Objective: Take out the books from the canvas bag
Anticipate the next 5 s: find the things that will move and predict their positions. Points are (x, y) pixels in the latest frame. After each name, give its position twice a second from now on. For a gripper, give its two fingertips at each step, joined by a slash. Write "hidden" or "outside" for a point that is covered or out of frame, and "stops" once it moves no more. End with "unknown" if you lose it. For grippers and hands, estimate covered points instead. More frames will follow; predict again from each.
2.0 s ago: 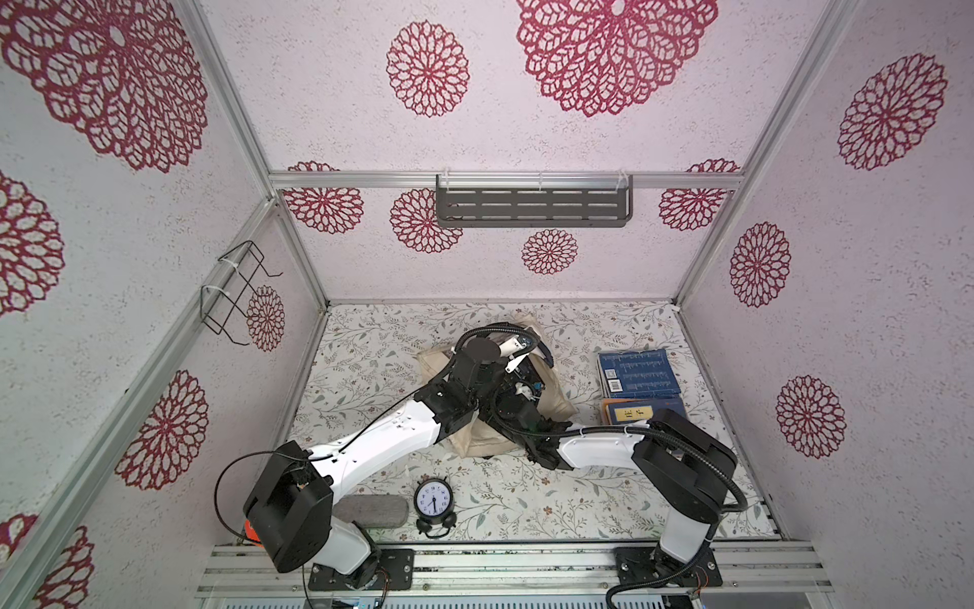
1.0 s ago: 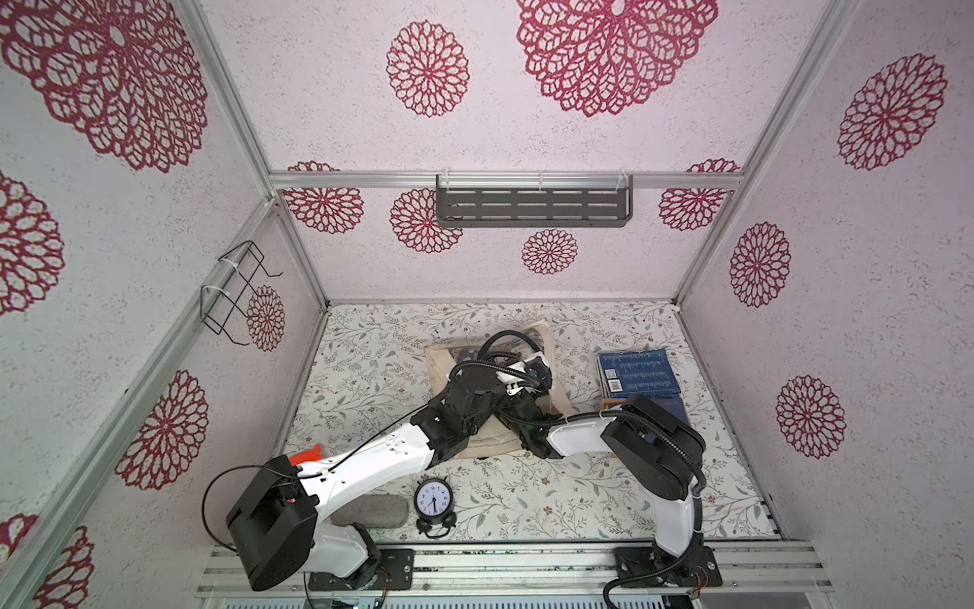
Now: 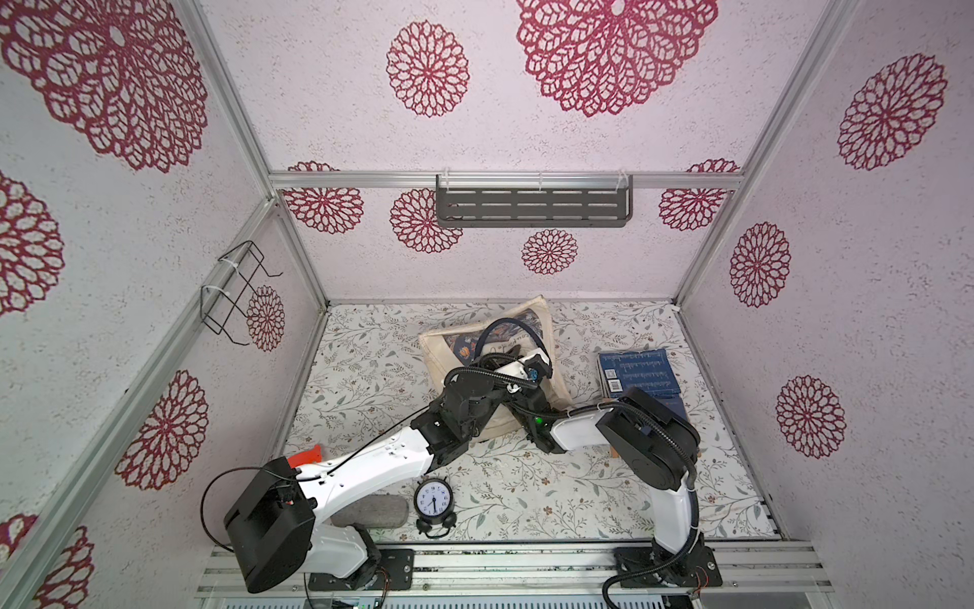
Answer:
beige canvas bag: (493, 373) (495, 393) (495, 397) (496, 397) (500, 396) stops
blue book with QR code: hidden hidden hidden (499, 384) (505, 386) (521, 384) (579, 380) (639, 388) (657, 410) (655, 426) (653, 428)
robot's left gripper: (519, 348)/(521, 350) (519, 348)/(521, 350) (518, 345)/(519, 347) (498, 325)/(500, 326) (499, 321)/(501, 322) (507, 327)/(509, 328) (508, 327)/(510, 328) (510, 329)/(512, 331) (515, 334)/(517, 335) stops
robot's right gripper: (489, 368)/(498, 374) (490, 356)/(498, 364) (493, 367)/(502, 379) (492, 374)/(493, 376) (500, 379)/(501, 381) (520, 383)/(522, 384) (577, 386)/(579, 387) (649, 389)/(651, 391) (658, 413)/(660, 416) (656, 430)/(657, 433) (654, 432)/(654, 436)

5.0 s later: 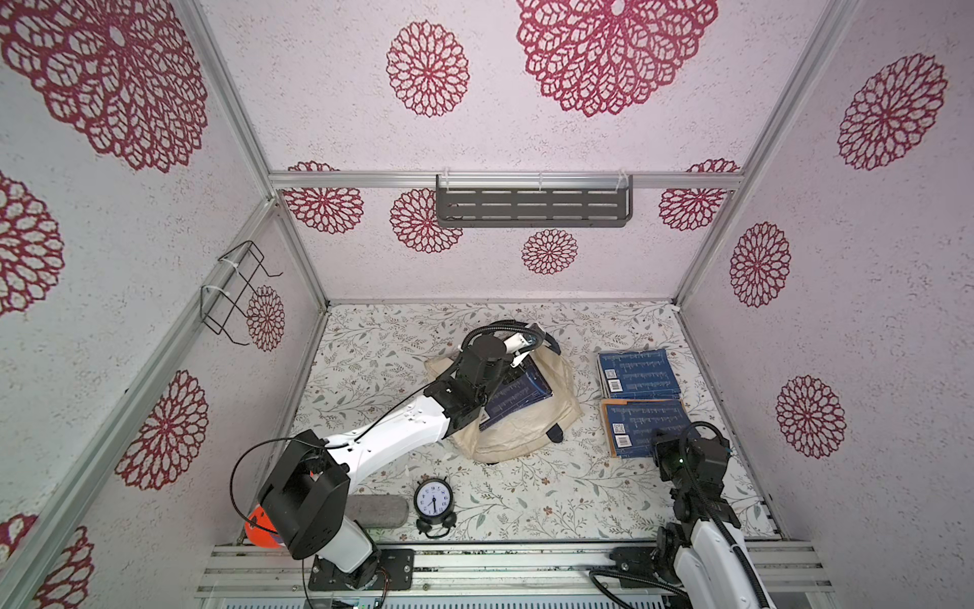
robot's right gripper: (654, 432)/(654, 435) (658, 422)/(660, 439) (654, 413)/(659, 441) (654, 413)/(661, 448) (656, 429)/(668, 469) (651, 415)/(669, 451) (594, 404)/(617, 424) (537, 423)/(563, 435) (501, 416)/(522, 427) (489, 414)/(505, 425) (492, 406)/(500, 412)

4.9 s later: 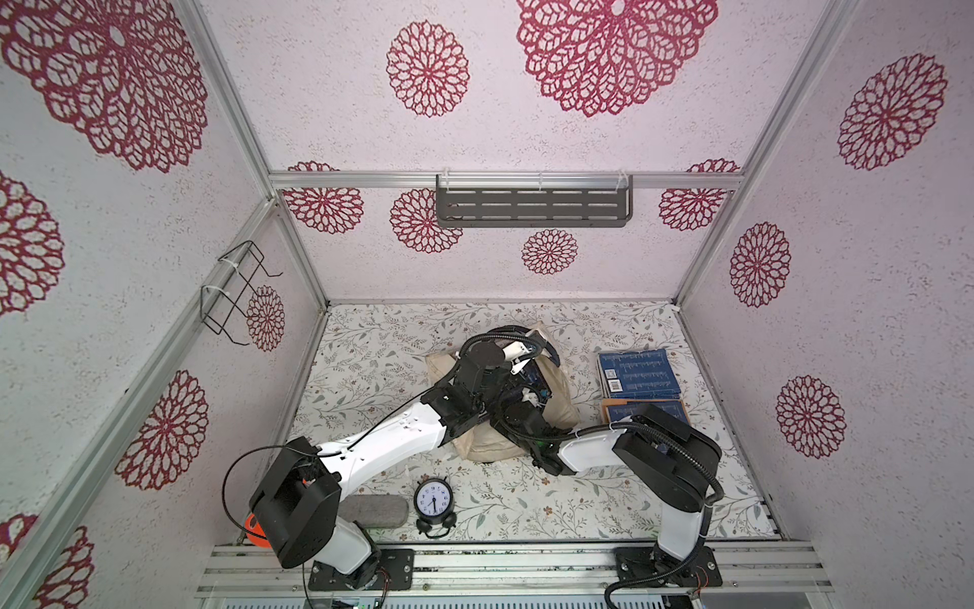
dark navy book with QR code: (511, 390) (510, 388) (510, 388) (511, 389) (517, 392) (549, 391) (606, 374) (655, 361) (650, 368) (645, 372) (640, 373)
robot's right gripper: (491, 407)/(501, 414) (492, 393)/(499, 399) (491, 385)/(494, 388) (498, 389)/(500, 391) (516, 401)/(518, 402) (549, 412)/(551, 412) (618, 395)/(621, 396) (648, 376)/(650, 378) (650, 373)/(650, 376) (644, 380)/(644, 382) (638, 384)/(638, 386)

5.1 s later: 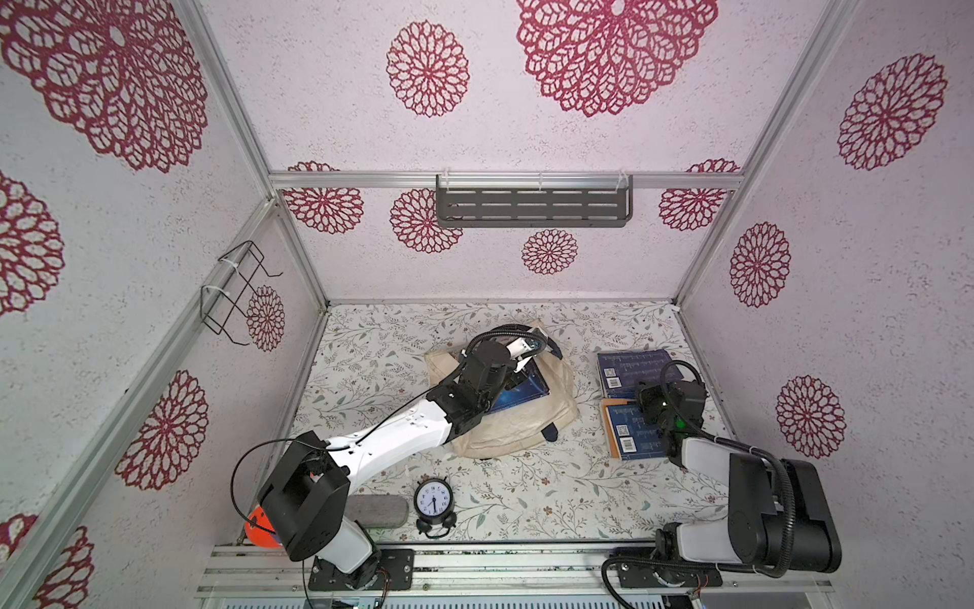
robot's right gripper: (638, 381)/(638, 384) (639, 376)/(642, 394) (639, 375)/(643, 395) (640, 372)/(646, 398) (638, 366)/(648, 392) (576, 389)/(593, 408) (527, 421)/(550, 434) (492, 413)/(514, 426) (492, 401)/(511, 416) (495, 387)/(511, 399) (500, 383)/(507, 389)

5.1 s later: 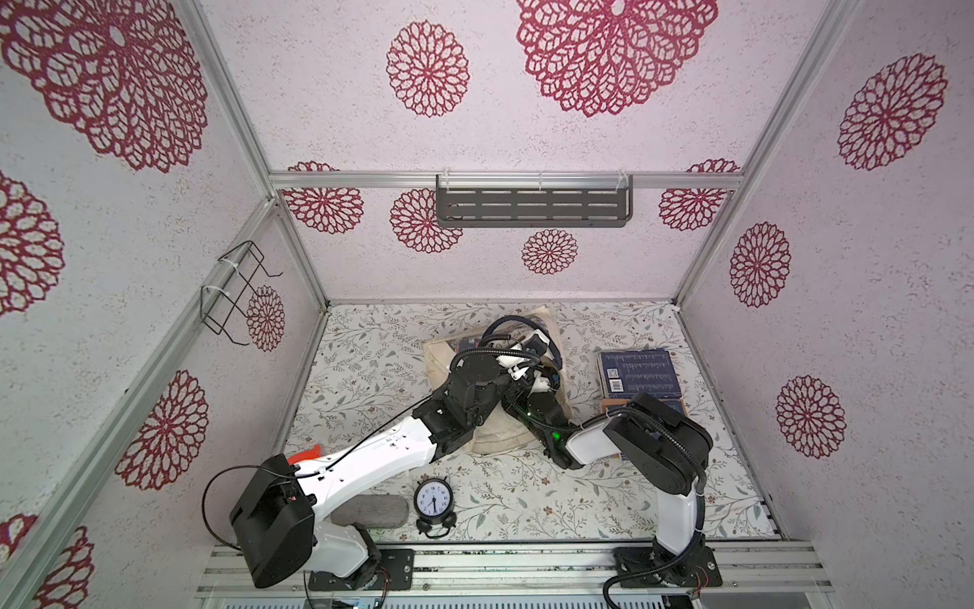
blue Little Prince book: hidden hidden (509, 388) (522, 392) (570, 393) (622, 396) (650, 401) (649, 409) (648, 417) stops
robot's left gripper: (524, 339)/(526, 341) (522, 344)/(524, 346) (516, 332)/(518, 334) (509, 328)/(511, 329) stops
robot's right gripper: (501, 384)/(507, 388) (505, 384)/(507, 386) (509, 394)/(512, 395) (529, 403)/(531, 403) (573, 401)/(575, 401) (634, 406)/(637, 407) (647, 424)/(650, 427) (649, 431)/(650, 434) (647, 438)/(647, 442) (646, 436)/(649, 446) (652, 424)/(663, 456)

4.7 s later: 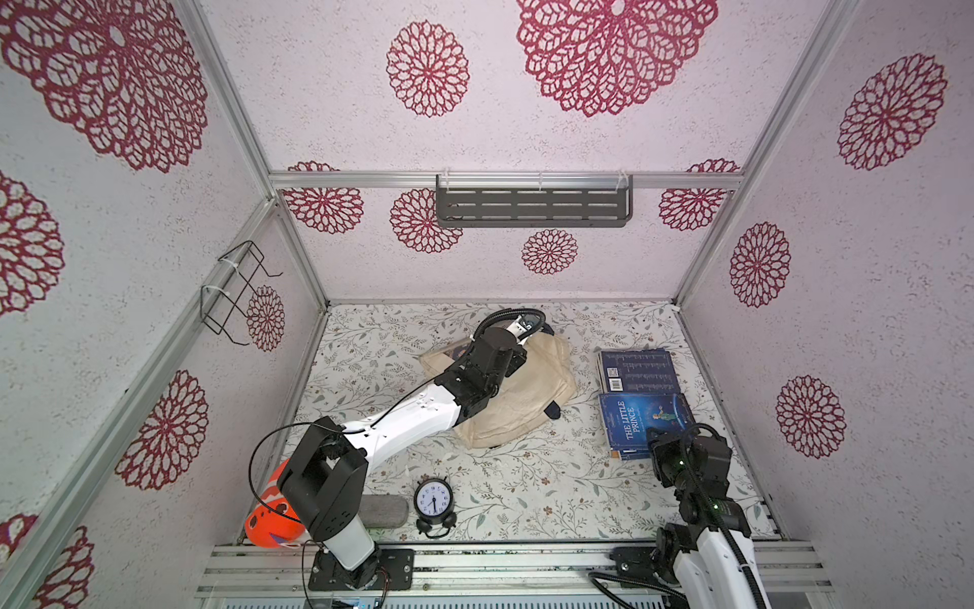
beige canvas bag: (505, 387) (505, 387) (507, 384) (510, 382) (513, 379) (516, 378) (522, 379) (523, 380) (524, 379) (514, 358) (505, 347)
robot's left gripper: (506, 329)/(507, 331) (505, 330)/(507, 331) (508, 322)/(510, 323) (505, 315)/(507, 316) (502, 315)/(504, 316) (508, 307)/(510, 308) (516, 307)/(518, 308) (513, 311)/(515, 311) (495, 322)/(513, 326) (444, 296)/(491, 300) (409, 300)/(459, 301)
robot's right gripper: (647, 431)/(652, 449) (659, 419)/(674, 457) (641, 402)/(660, 434) (574, 404)/(601, 424) (562, 416)/(586, 435) (548, 416)/(570, 434) (543, 412)/(560, 427) (550, 409)/(552, 410) (549, 393)/(550, 394) (534, 373)/(535, 373) (525, 359)/(527, 360)

